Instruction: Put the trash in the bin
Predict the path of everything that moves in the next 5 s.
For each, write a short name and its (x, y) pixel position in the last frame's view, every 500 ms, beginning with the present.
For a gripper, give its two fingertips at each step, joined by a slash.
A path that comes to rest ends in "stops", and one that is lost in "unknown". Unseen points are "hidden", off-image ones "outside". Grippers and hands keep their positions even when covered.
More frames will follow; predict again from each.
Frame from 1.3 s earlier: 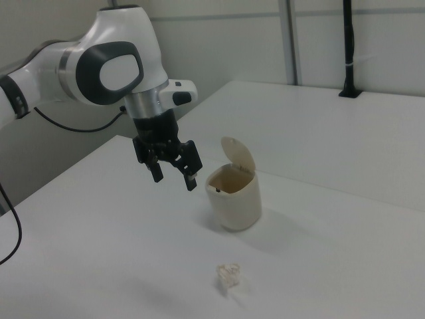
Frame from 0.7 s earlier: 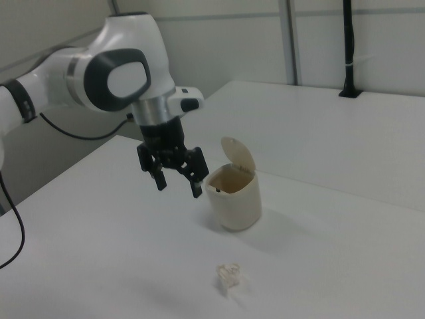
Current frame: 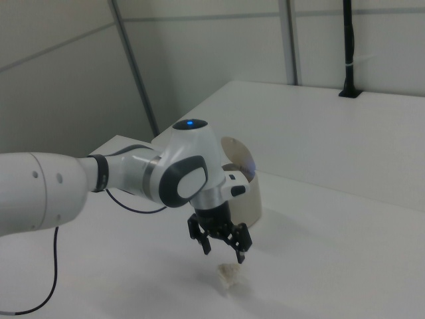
crumpled white paper: (228, 276) (230, 276) (230, 257) (230, 214) (226, 177) hidden hidden hidden hidden hidden hidden
gripper: (240, 260)/(209, 252) (250, 276)/(219, 270) (243, 278)/(226, 274) (244, 217)/(231, 216) (234, 167)/(219, 166) (240, 168)/(215, 165) (234, 183)/(206, 177) (205, 194)/(175, 184) (194, 198)/(164, 186) stops

